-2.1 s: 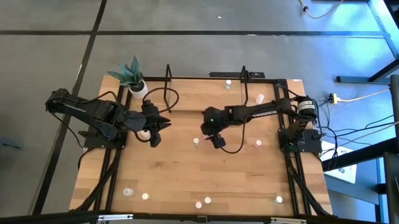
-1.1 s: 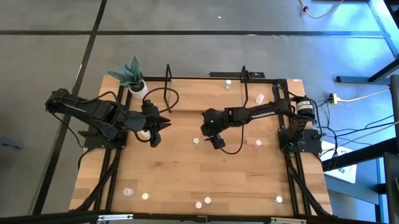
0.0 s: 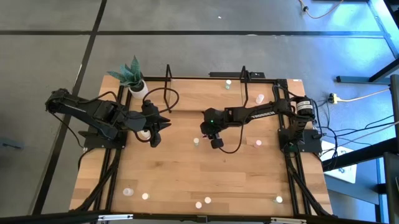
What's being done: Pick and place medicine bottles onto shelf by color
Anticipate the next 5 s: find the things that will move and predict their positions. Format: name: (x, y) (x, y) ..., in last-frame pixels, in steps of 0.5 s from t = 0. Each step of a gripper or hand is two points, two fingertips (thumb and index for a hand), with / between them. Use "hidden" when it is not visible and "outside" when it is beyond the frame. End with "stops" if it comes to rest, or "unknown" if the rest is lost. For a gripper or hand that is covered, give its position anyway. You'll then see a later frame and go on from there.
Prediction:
robot's left gripper: (170, 122)/(171, 124) (170, 122)/(171, 124) (170, 115)/(171, 118) (168, 110)/(170, 113) (168, 108)/(169, 111) (168, 103)/(170, 105) stops
robot's right gripper: (203, 137)/(202, 132) (201, 127)/(201, 123) (204, 101)/(205, 97) (208, 83)/(211, 79) (211, 80)/(214, 76) (212, 80)/(214, 76) (212, 80)/(214, 76) (211, 77)/(213, 73) (208, 81)/(211, 78) stops

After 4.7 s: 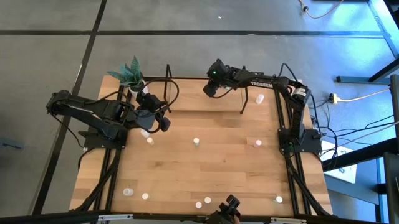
robot's right gripper: (210, 82)/(213, 79) (210, 83)/(213, 80) (210, 83)/(213, 80) (210, 83)/(213, 80) (210, 84)/(214, 79) (209, 85)/(213, 80) (209, 85)/(213, 80) (209, 82)/(214, 77) (212, 78)/(216, 73) (206, 101)/(206, 93) (205, 111)/(204, 102)

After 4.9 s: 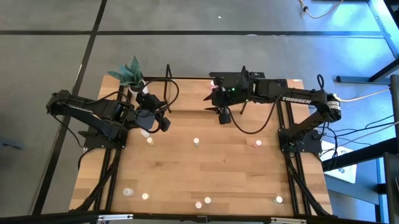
robot's left gripper: (168, 103)/(170, 105) (167, 128)/(167, 131) (146, 134)/(147, 137) (141, 132)/(141, 135) (141, 132)/(141, 135) (141, 134)/(142, 139) (141, 130)/(143, 143) (141, 131)/(143, 144) (143, 131)/(146, 142) (144, 122)/(152, 128) (140, 127)/(151, 129)

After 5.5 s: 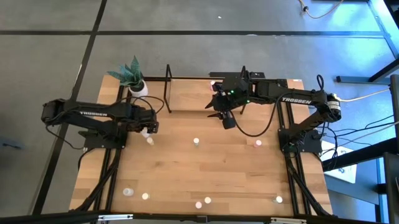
white medicine bottle: (145, 133) (145, 133) (145, 133) (145, 133) (145, 133) (145, 133) (147, 124) (160, 120) hidden hidden hidden
robot's left gripper: (140, 130)/(151, 131) (139, 130)/(150, 132) (139, 131)/(150, 133) (141, 131)/(148, 132) (142, 131)/(146, 132) (143, 130)/(147, 131) (146, 122)/(150, 124) (158, 117)/(161, 119) (171, 126)/(173, 130) (173, 130)/(174, 135) (178, 132)/(179, 136)

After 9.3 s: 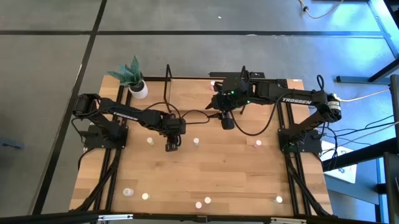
white medicine bottle: hidden hidden hidden (178, 105) (183, 91) (188, 83) hidden hidden hidden hidden hidden
hand on the left: outside outside outside outside outside outside (169, 222)/(168, 216) (167, 220)/(167, 210) (167, 219)/(168, 210) stops
robot's left gripper: (178, 133)/(178, 140) (177, 134)/(178, 138) (173, 128)/(174, 132) (176, 101)/(178, 106) (182, 80)/(184, 84) (188, 82)/(190, 86) (195, 85)/(196, 89) stops
robot's right gripper: (207, 117)/(206, 109) (207, 117)/(206, 109) (207, 117)/(206, 109) (207, 117)/(206, 109) (205, 115)/(203, 107) (207, 92)/(211, 86) stops

